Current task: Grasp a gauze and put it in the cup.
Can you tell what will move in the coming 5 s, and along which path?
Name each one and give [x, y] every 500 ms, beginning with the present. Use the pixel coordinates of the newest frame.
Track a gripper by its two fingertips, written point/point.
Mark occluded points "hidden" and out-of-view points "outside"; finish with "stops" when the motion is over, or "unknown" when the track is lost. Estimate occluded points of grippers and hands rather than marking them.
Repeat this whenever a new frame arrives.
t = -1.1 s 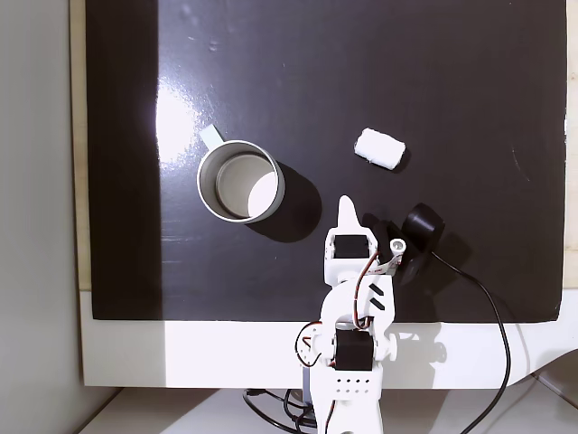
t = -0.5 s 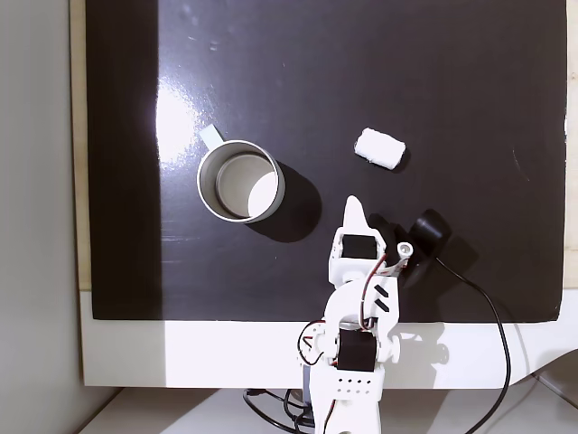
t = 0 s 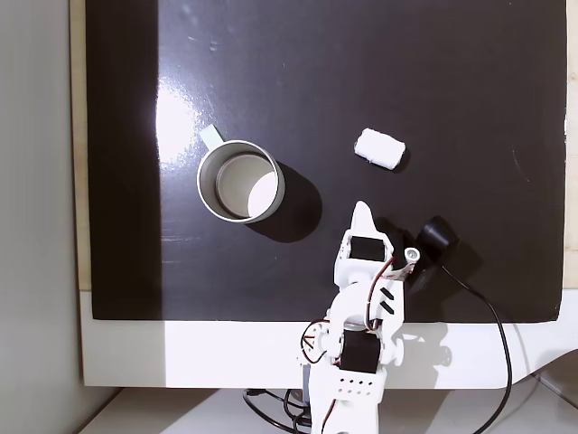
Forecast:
gripper: [365, 204]/[365, 204] [359, 174]/[359, 174] [359, 169]/[363, 162] [371, 168]/[400, 120] [379, 164]/[408, 116] [367, 166]/[390, 124] [369, 162]/[378, 148] [373, 160]/[377, 153] [368, 151]/[372, 143] [331, 148]/[333, 140] [239, 183]/[237, 174]

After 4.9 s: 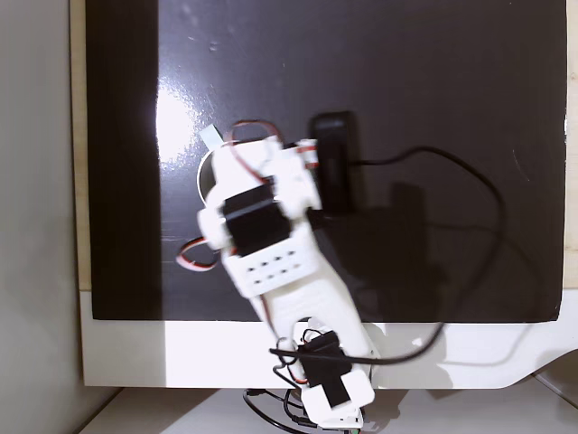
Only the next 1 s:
gripper: [252, 171]/[251, 162] [225, 200]/[222, 192] [240, 190]/[236, 175]

